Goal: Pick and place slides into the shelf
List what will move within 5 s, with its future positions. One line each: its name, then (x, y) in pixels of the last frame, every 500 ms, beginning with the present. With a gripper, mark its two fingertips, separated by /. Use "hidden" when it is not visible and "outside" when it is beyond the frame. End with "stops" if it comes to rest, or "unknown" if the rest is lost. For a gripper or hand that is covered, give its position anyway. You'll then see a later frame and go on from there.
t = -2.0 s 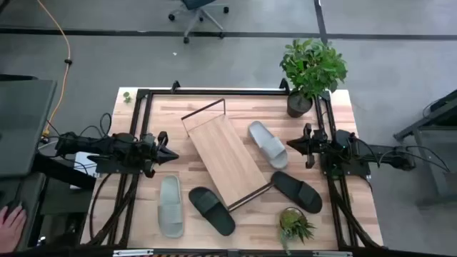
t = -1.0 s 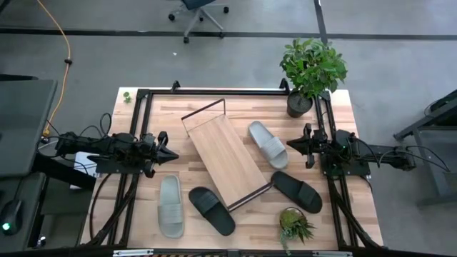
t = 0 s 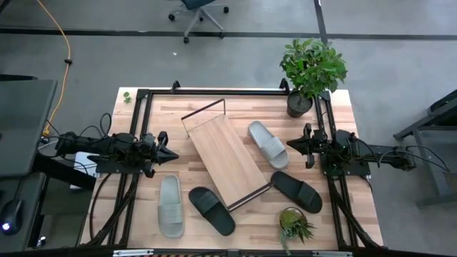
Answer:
robot's right gripper: (286, 143)/(286, 143) (286, 143)/(286, 143) (286, 143)/(286, 143) (286, 143)/(286, 143) (287, 139)/(287, 139) (288, 134)/(288, 134) (293, 128)/(293, 128) (294, 131)/(294, 131) (284, 139)/(284, 139) (291, 143)/(291, 143) (290, 152)/(290, 152)

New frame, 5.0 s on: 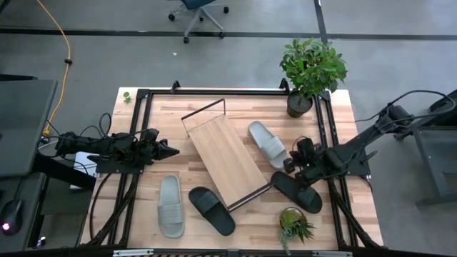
light gray slide sandal: (268, 145) (268, 145) (268, 145) (268, 145) (268, 145) (268, 145) (267, 144) (266, 143) (265, 139) (263, 136) (259, 138)
robot's right gripper: (290, 152)/(290, 152) (286, 152)/(286, 152) (282, 152)/(285, 153) (282, 152)/(285, 154) (276, 154)/(279, 156) (272, 150)/(274, 152) (272, 148)/(274, 150) (272, 148)/(272, 148) (271, 145)/(271, 145) stops

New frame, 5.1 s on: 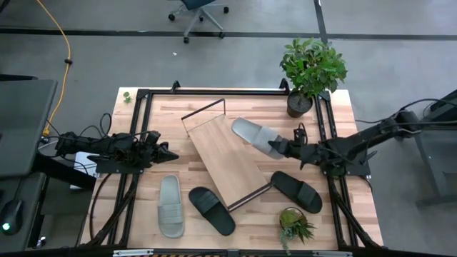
light gray slide sandal: (258, 138) (252, 137) (248, 143) (247, 149) (247, 146) (244, 141) (240, 138) (235, 136) (225, 135) (219, 129) (214, 128)
robot's right gripper: (269, 142)/(269, 142) (262, 138)/(262, 138) (261, 144)/(261, 144) (261, 148)/(261, 148) (261, 146)/(261, 146) (260, 140)/(260, 140) (251, 140)/(251, 140) (248, 133)/(248, 133) (236, 133)/(236, 133) (230, 129)/(230, 129) (225, 125)/(225, 125)

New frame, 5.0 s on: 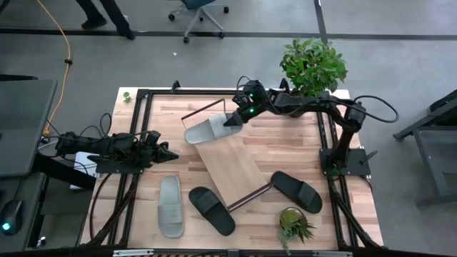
blue office chair: (199, 10) (199, 10) (199, 10) (199, 10) (199, 10) (199, 10) (199, 10) (199, 10) (197, 10) (187, 10) (174, 10)
robot's right gripper: (224, 125)/(224, 125) (226, 121)/(226, 121) (225, 122)/(225, 122) (225, 121)/(225, 121) (224, 122)/(224, 122) (223, 120)/(224, 120) (223, 118)/(224, 118) (225, 117)/(227, 116) (226, 113)/(228, 113) (222, 115)/(224, 114) (220, 136)/(220, 136)

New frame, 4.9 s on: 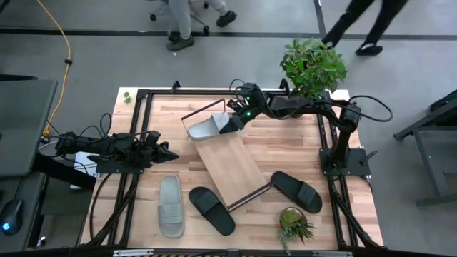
blue office chair: (180, 10) (149, 11) (130, 11) (157, 9) (184, 7) (210, 10) (239, 10) (260, 5) hidden hidden hidden
robot's left gripper: (178, 158)/(178, 158) (177, 161)/(177, 161) (169, 179)/(169, 179) (167, 186)/(167, 187) (165, 193)/(164, 195) (169, 200)/(168, 203) (168, 209)/(167, 212) (171, 212)/(170, 216) stops
robot's right gripper: (220, 134)/(220, 133) (226, 140)/(226, 138) (242, 141)/(243, 138) (243, 146)/(244, 143) (243, 151)/(244, 147) stops

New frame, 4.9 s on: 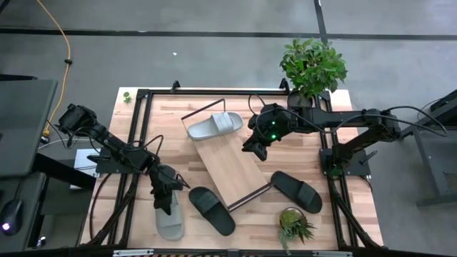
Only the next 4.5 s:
light gray slide sandal: (169, 210) (177, 196) (186, 183) (194, 169) (198, 154) (201, 146) stops
robot's left gripper: (169, 215)/(169, 215) (172, 207)/(172, 207) (183, 192)/(183, 192) (199, 166)/(199, 166) (205, 145)/(205, 145) (204, 140)/(204, 140) stops
robot's right gripper: (243, 151)/(244, 147) (243, 151)/(244, 147) (243, 151)/(244, 147) (243, 150)/(244, 146) (244, 139)/(247, 136) (237, 143)/(238, 142) (238, 136)/(240, 137) (237, 136)/(241, 137) (233, 140)/(236, 141) (225, 141)/(229, 142)

